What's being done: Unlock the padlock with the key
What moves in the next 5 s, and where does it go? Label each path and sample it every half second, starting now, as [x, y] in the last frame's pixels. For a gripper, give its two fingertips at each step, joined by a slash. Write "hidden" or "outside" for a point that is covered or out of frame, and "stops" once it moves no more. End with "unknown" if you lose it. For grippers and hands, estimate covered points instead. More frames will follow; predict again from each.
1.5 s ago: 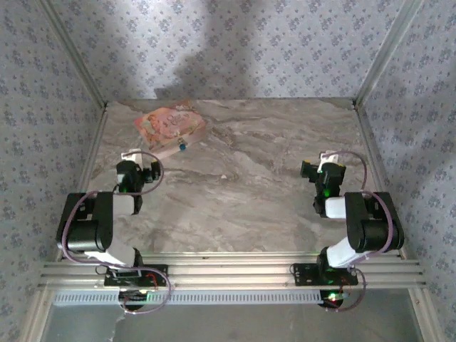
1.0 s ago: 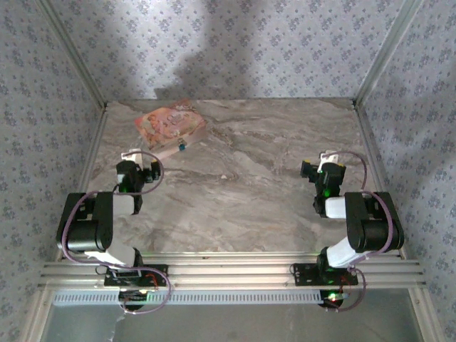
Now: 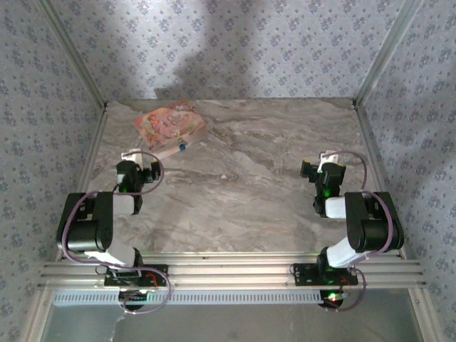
pink illustrated box: [171, 129] [171, 129] [171, 129] [169, 133] [161, 152] [158, 151] [172, 148] [209, 159] [253, 166] [271, 152] [266, 145]
small blue padlock: [182, 146] [182, 146] [182, 146] [180, 150] [170, 171] [169, 170] [179, 167] [212, 182] [248, 190] [265, 174] [261, 165]
robot's left gripper: [129, 164]/[153, 161] [129, 160]/[152, 157] [128, 135]/[148, 126] [141, 151]/[156, 143] [132, 177]/[148, 167] [120, 181]/[133, 167] [144, 160]/[155, 150] [176, 176]/[189, 170] [223, 171]/[237, 169] [240, 148]/[253, 147] [232, 136]/[248, 137]
robot's right gripper: [309, 161]/[334, 164] [305, 156]/[331, 158] [282, 123]/[307, 126] [245, 128]/[269, 128] [205, 128]/[225, 127] [177, 138]/[193, 137] [190, 139]/[200, 138] [225, 163]/[237, 163] [273, 173]/[286, 177] [289, 152]/[301, 160] [284, 147]/[299, 156]

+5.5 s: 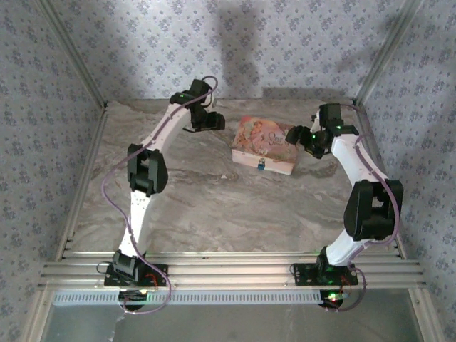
robot's left gripper: [209, 130]/[222, 128] [223, 142]/[234, 142] [223, 142]/[233, 142] [224, 140]/[232, 140] [224, 147]/[224, 147] [202, 166]/[202, 166] [203, 161]/[204, 161] [212, 159]/[212, 159] [213, 164]/[213, 164] [212, 168]/[212, 168] [212, 172]/[212, 172]
robot's right gripper: [289, 140]/[305, 150] [292, 148]/[309, 158] [291, 153]/[309, 162] [288, 159]/[305, 168] [283, 162]/[301, 171] [268, 169]/[286, 176] [249, 165]/[261, 169] [226, 169]/[237, 162] [215, 172]/[222, 163] [210, 173]/[212, 170] [213, 175]/[213, 175]

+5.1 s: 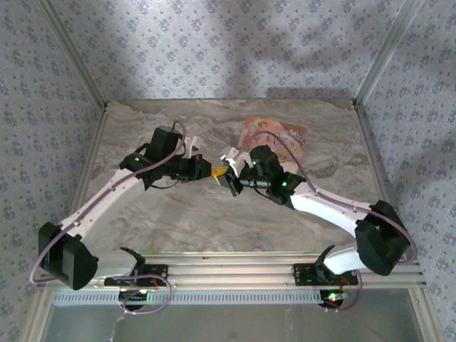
robot's left gripper: [213, 172]/[213, 172] [210, 173]/[214, 172] [210, 172]/[215, 174] [212, 186]/[215, 200] [219, 188]/[220, 201] [224, 195]/[223, 200] [220, 192]/[220, 193] [215, 174]/[216, 174] [216, 158]/[216, 158] stops
robot's right gripper: [215, 175]/[215, 175] [223, 178]/[223, 178] [223, 182]/[223, 182] [219, 190]/[219, 190] [222, 199]/[222, 199] [224, 201]/[224, 201] [231, 194]/[234, 183] [247, 163]/[256, 158] [229, 171]/[234, 167] [216, 169]/[221, 164] [214, 169]/[218, 165]

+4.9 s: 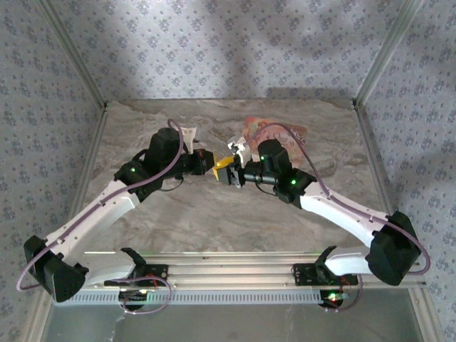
robot's left gripper: [215, 158]/[215, 158] [215, 160]/[215, 160] [212, 160]/[213, 160] [214, 162]/[214, 162] [213, 160]/[213, 160] [203, 162]/[211, 166] [221, 181]/[225, 192] [226, 185]/[227, 189] [224, 179]/[226, 184] [225, 181]/[225, 181] [207, 157]/[207, 157]
robot's right gripper: [214, 170]/[218, 165] [218, 167]/[218, 167] [222, 171]/[224, 169] [214, 174]/[221, 163] [214, 165]/[214, 165] [225, 177]/[225, 177] [227, 189]/[227, 189] [227, 190]/[227, 190] [226, 191]/[226, 191] [227, 192]/[229, 186] [238, 162]/[248, 159]

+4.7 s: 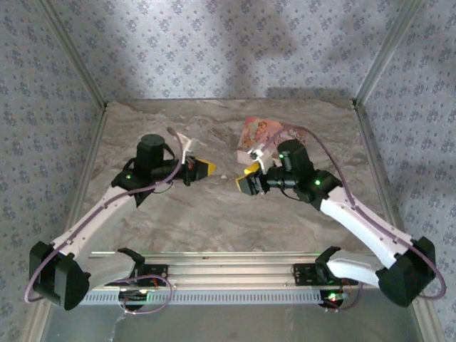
small silver key: hidden hidden hidden hidden [217, 155] [229, 176] [231, 187] [230, 189] [230, 183] [229, 171] [229, 164]
robot's left gripper: [214, 167]/[214, 167] [208, 151]/[208, 151] [210, 149]/[211, 149] [211, 148]/[211, 148] [212, 155]/[213, 154] [202, 163]/[208, 170] [223, 179]/[226, 188] [227, 184]/[228, 190] [228, 184]/[228, 184] [226, 171]/[226, 171] [225, 165]/[225, 165]
robot's right gripper: [236, 181]/[245, 173] [229, 158]/[238, 156] [215, 152]/[218, 152] [215, 152]/[216, 152] [219, 158]/[219, 158] [237, 176]/[237, 176] [236, 188]/[236, 188] [234, 190]/[234, 190] [239, 178]/[246, 173] [232, 165]/[237, 166] [233, 162]/[235, 162]

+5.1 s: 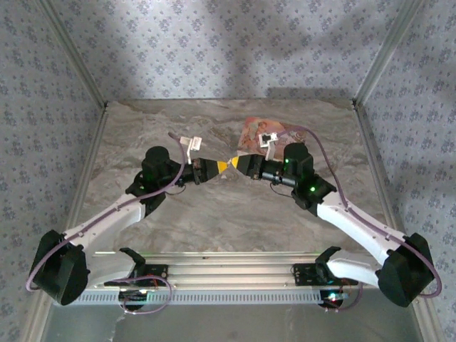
robot's right gripper: [233, 160]/[235, 161] [234, 158]/[235, 158] [232, 158]/[232, 158] [233, 159]/[233, 159] [238, 159]/[240, 160] [231, 162]/[234, 163] [231, 159]/[231, 159] [229, 165]/[229, 165] stops

